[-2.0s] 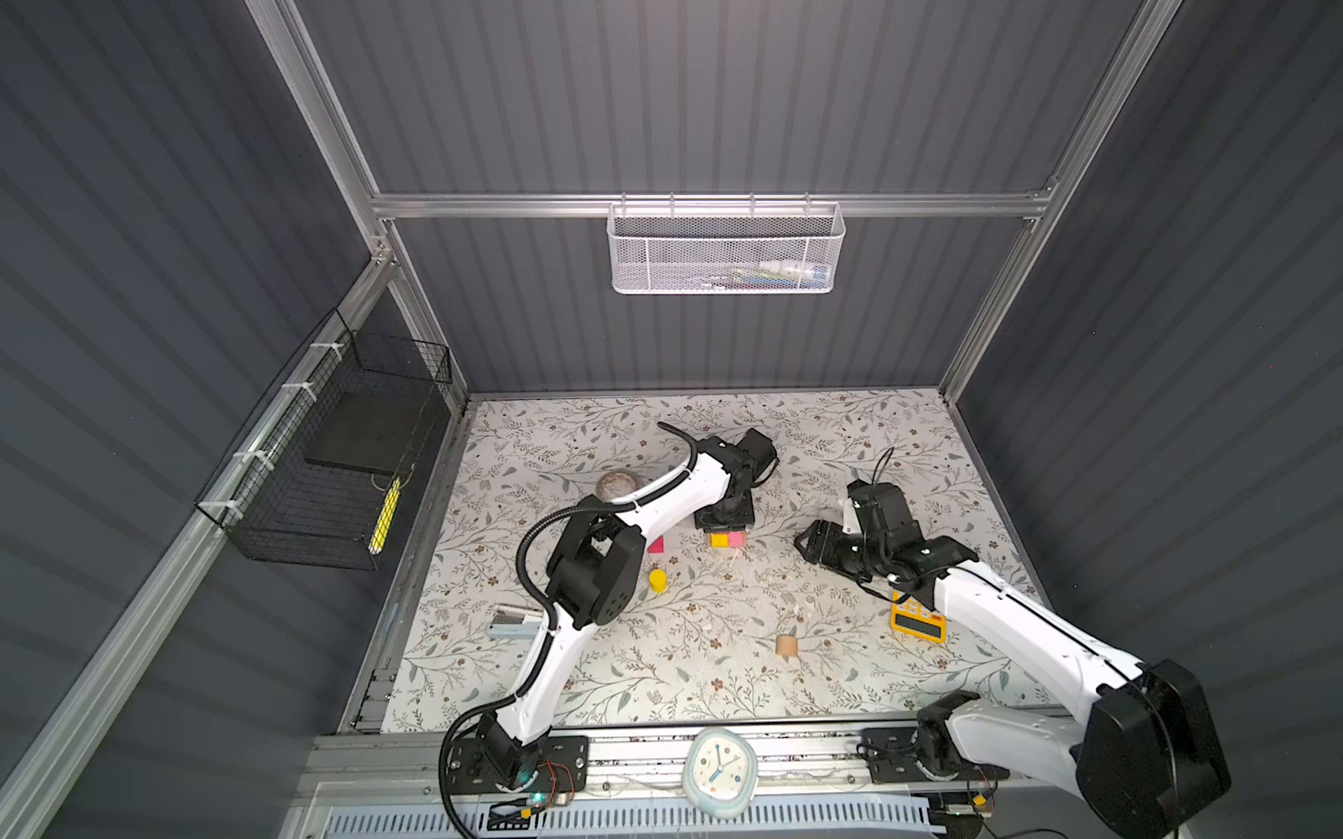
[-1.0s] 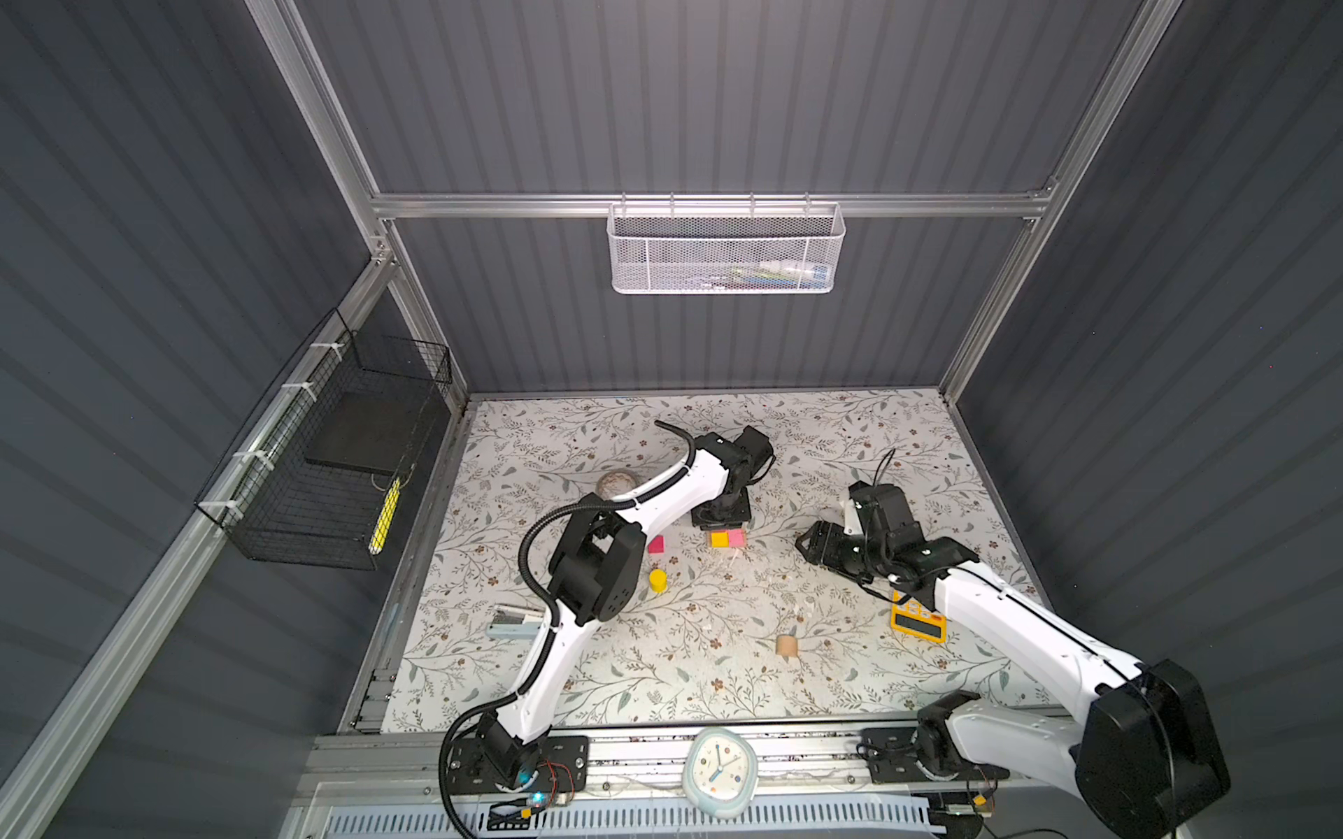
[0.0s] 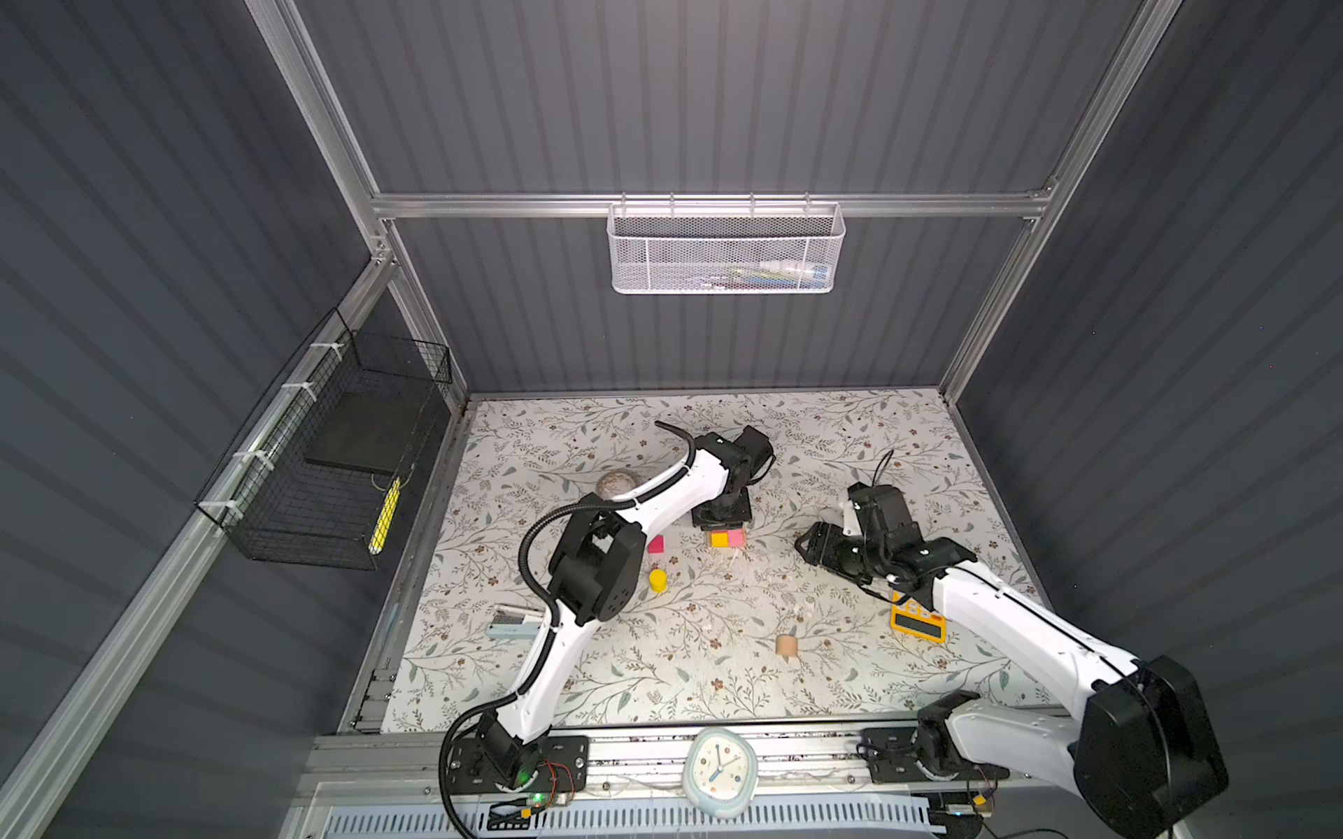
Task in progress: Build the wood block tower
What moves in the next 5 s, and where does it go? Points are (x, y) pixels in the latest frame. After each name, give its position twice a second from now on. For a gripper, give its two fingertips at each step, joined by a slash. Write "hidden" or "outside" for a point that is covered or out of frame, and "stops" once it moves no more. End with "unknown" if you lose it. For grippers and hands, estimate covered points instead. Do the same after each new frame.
robot's left gripper: (713, 528)/(727, 527) (713, 528)/(728, 527) (710, 529)/(730, 527) (710, 529)/(730, 527) (712, 528)/(728, 528) (711, 529)/(732, 528) (713, 519)/(737, 517) (700, 496)/(727, 493) (630, 497)/(661, 489) (581, 522)/(619, 511) (558, 521)/(599, 510)
robot's right gripper: (797, 542)/(824, 553) (797, 542)/(823, 553) (796, 543)/(823, 554) (796, 543)/(823, 554) (796, 543)/(823, 554) (796, 543)/(823, 554) (798, 542)/(824, 553) (782, 525)/(810, 533) (711, 515)/(742, 517) (652, 524)/(684, 522) (638, 536)/(669, 532)

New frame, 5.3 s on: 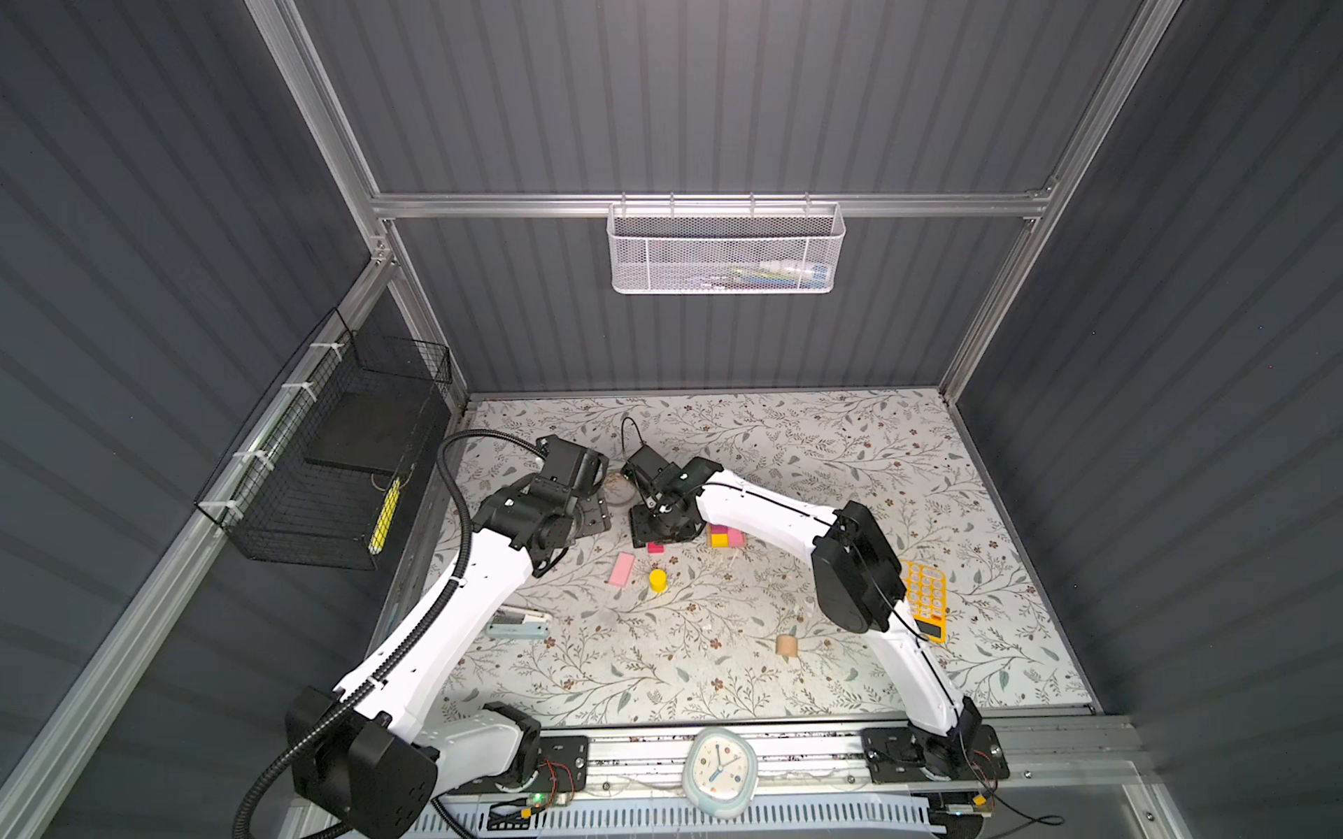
robot's left gripper: (551, 518)/(594, 507) (551, 520)/(594, 510) (549, 521)/(593, 512) (547, 520)/(591, 511) (546, 520)/(590, 511) (547, 521)/(590, 511) (574, 519)/(610, 510) (602, 524)/(634, 514) (611, 523)/(643, 513) stops
robot's right gripper: (635, 537)/(665, 534) (640, 544)/(668, 540) (639, 539)/(664, 535) (646, 544)/(667, 541) (650, 544)/(664, 542) (650, 507)/(664, 506) (719, 510)/(734, 510) (738, 522)/(752, 523) (737, 517)/(751, 519) stops

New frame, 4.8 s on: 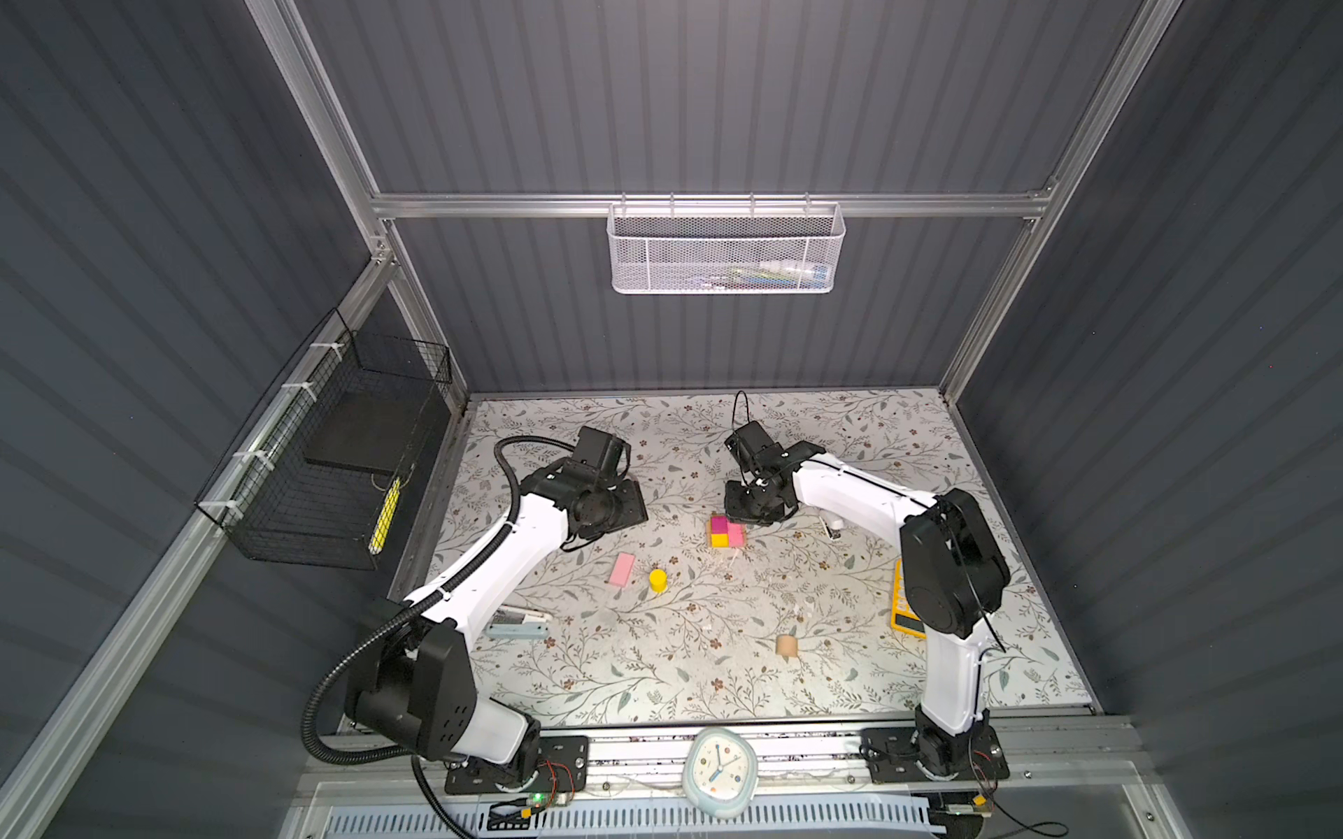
robot's left gripper: (613, 520)/(645, 509) (613, 520)/(645, 510) (613, 520)/(645, 510) (613, 520)/(645, 510) (614, 521)/(646, 510) (651, 516)/(681, 508) (683, 513)/(709, 506) (698, 516)/(721, 510) stops

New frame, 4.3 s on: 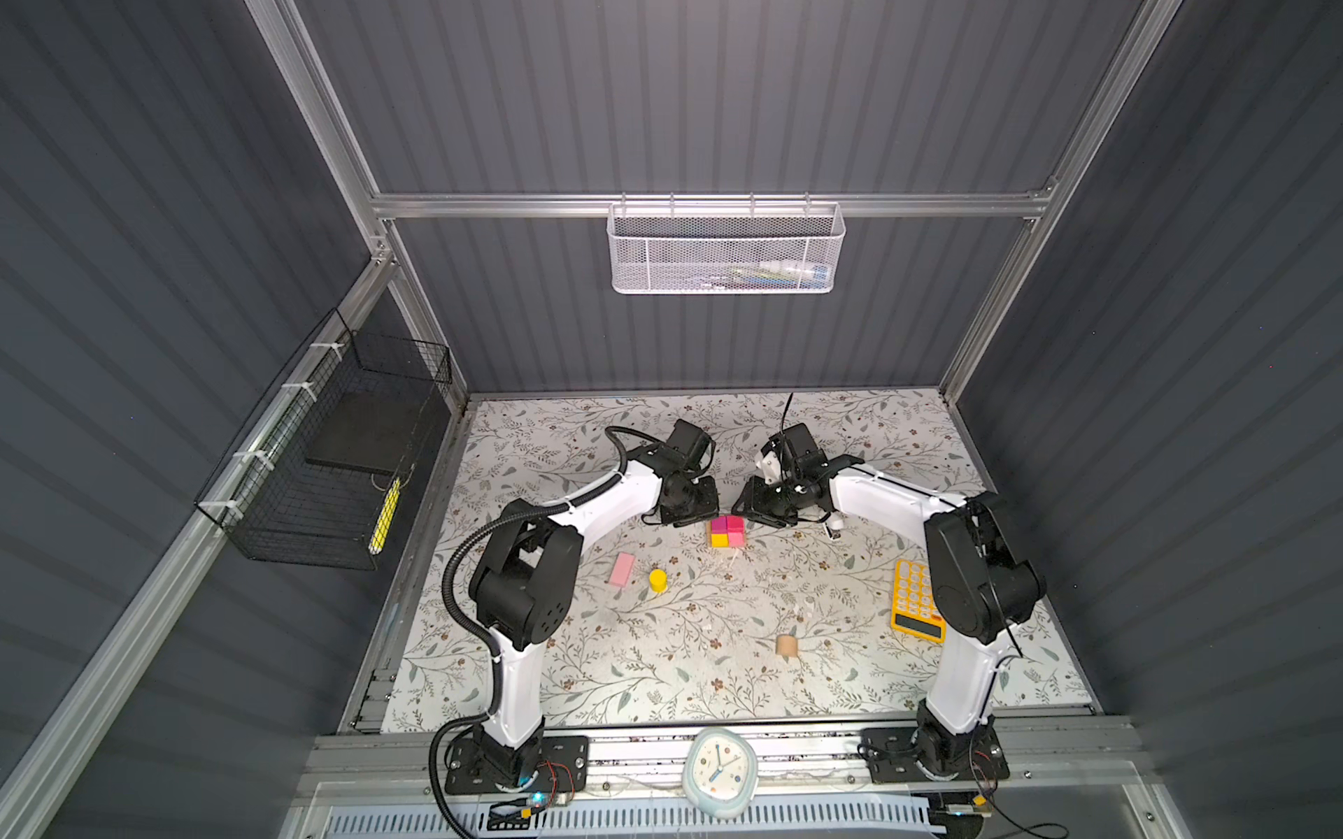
robot's left gripper: (700, 518)/(719, 513) (701, 518)/(719, 513) (701, 518)/(719, 513) (701, 518)/(719, 513) (701, 518)/(719, 513) (702, 518)/(717, 514) (695, 522)/(714, 519) (638, 522)/(678, 517) (602, 574)/(647, 560) (609, 582)/(648, 558) (611, 591)/(645, 561)
robot's right gripper: (734, 508)/(748, 513) (733, 510)/(746, 514) (733, 510)/(744, 514) (733, 513)/(744, 517) (732, 513)/(742, 516) (733, 511)/(743, 515) (738, 502)/(752, 507) (756, 509)/(777, 515) (767, 521)/(803, 533) (777, 520)/(822, 535) (800, 520)/(847, 537)

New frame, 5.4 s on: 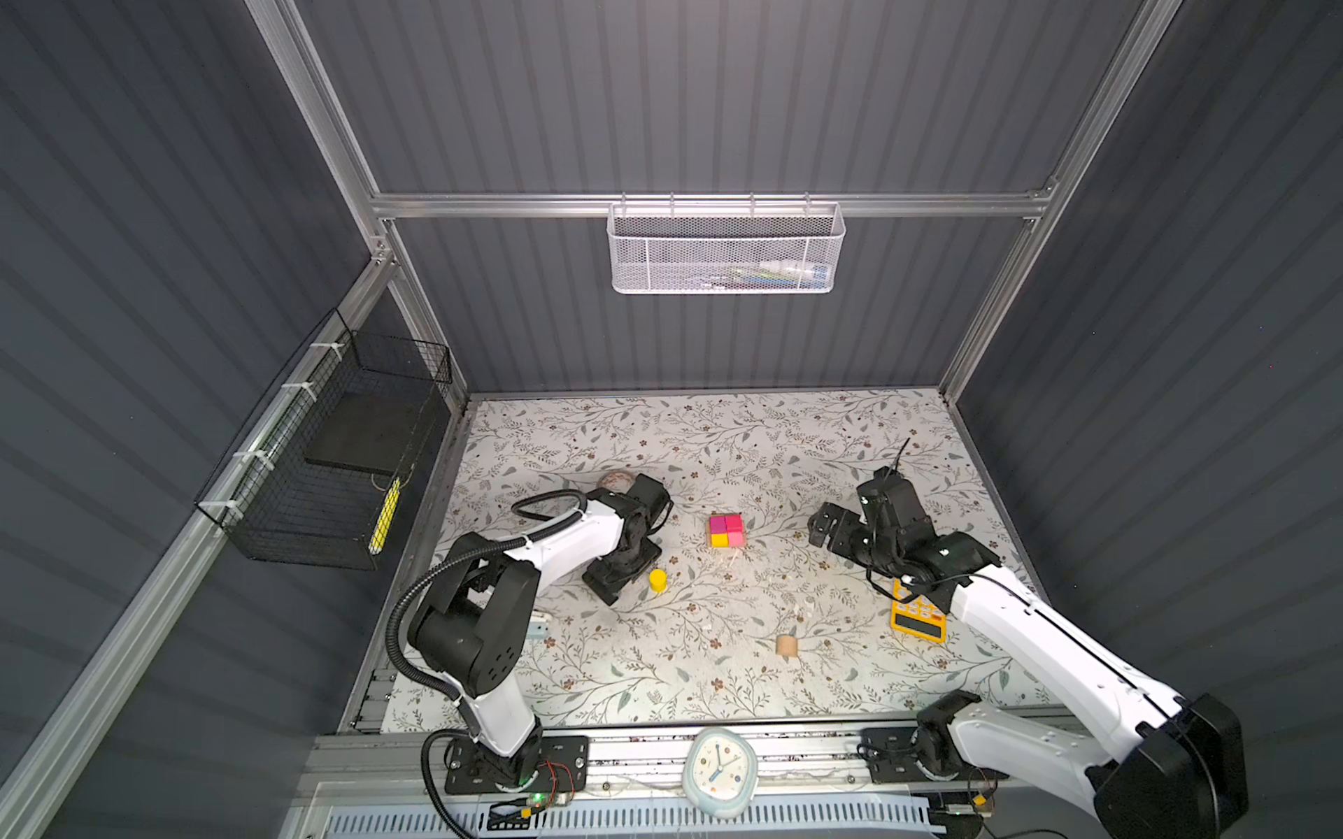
flat pink rectangular block: hidden hidden hidden (623, 572) (635, 585) (663, 619) (695, 657) stops
robot's left gripper: (609, 596)/(640, 565) (607, 592)/(635, 560) (609, 588)/(636, 556) (605, 584)/(631, 553) (611, 584)/(636, 558) (616, 577)/(637, 560) (610, 574)/(637, 555) (652, 570)/(691, 564) (681, 629)/(719, 642) (682, 648)/(714, 663) (691, 656)/(705, 663)

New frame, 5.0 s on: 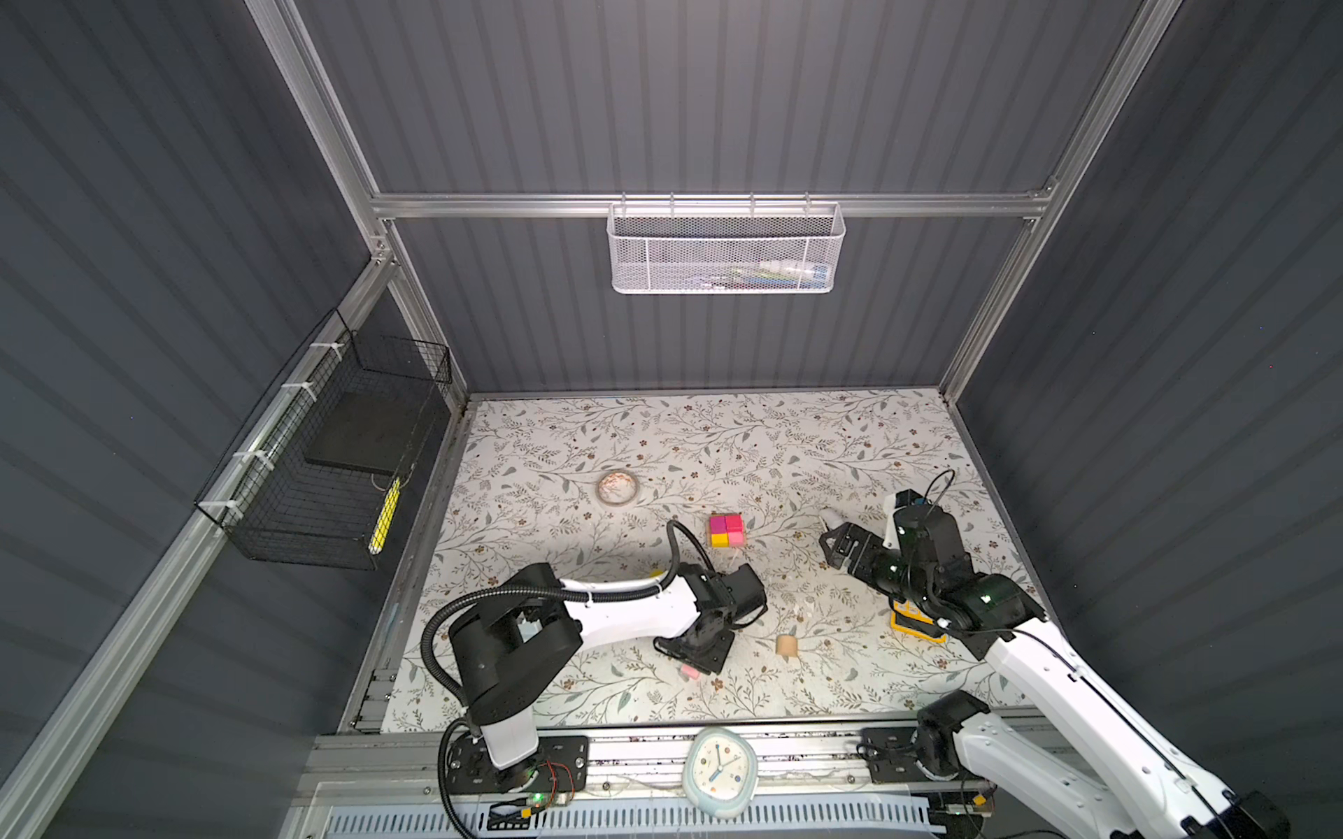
flat pink rectangular block: (695, 657) (704, 648) hidden hidden hidden (737, 623) (737, 623) (737, 623) (737, 623) hidden hidden
robot's left gripper: (691, 657)/(705, 664) (695, 640)/(707, 651) (719, 626)/(728, 640) (733, 619)/(739, 634) (734, 609)/(744, 635) (741, 587)/(758, 626) (739, 549)/(766, 589) (721, 548)/(765, 571) (715, 602)/(747, 607) (728, 637)/(736, 638) (727, 659)/(733, 661)
robot's right gripper: (823, 537)/(865, 559) (823, 537)/(866, 559) (830, 540)/(873, 563) (840, 541)/(885, 562) (843, 542)/(889, 563) stops

